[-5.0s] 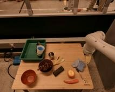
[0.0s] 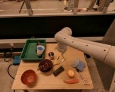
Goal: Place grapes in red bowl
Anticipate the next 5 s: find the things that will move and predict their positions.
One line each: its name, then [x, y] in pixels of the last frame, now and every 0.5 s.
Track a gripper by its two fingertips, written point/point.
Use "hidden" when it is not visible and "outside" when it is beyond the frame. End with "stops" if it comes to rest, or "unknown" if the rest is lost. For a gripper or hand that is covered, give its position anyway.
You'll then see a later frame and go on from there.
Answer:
robot's right gripper: [63, 60]/[55, 51] [60, 62]/[51, 54] [56, 63]/[48, 56] [53, 61]/[49, 58] [49, 61]/[48, 60] [47, 61]/[46, 61] [46, 63]/[41, 60] [52, 65]/[41, 60] [53, 66]/[42, 60] [52, 67]/[42, 61] [50, 66]/[43, 63]

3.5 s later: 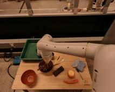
robot's right gripper: [52, 65]/[41, 60] [53, 66]/[42, 60] [52, 67]/[42, 61] [50, 66]/[43, 63] [50, 67]/[42, 63] [50, 67]/[41, 64] [49, 68]/[40, 65] [48, 69]/[40, 66] [48, 69]/[40, 66] [47, 69]/[42, 67] [45, 68]/[44, 68]

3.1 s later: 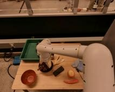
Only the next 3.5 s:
robot's right gripper: [49, 68]/[40, 65] [49, 69]/[40, 66] [48, 69]/[40, 66] [46, 69]/[43, 67] [45, 68]/[44, 68] [45, 66]/[44, 66] [43, 65]/[43, 64] [41, 65]/[40, 65]

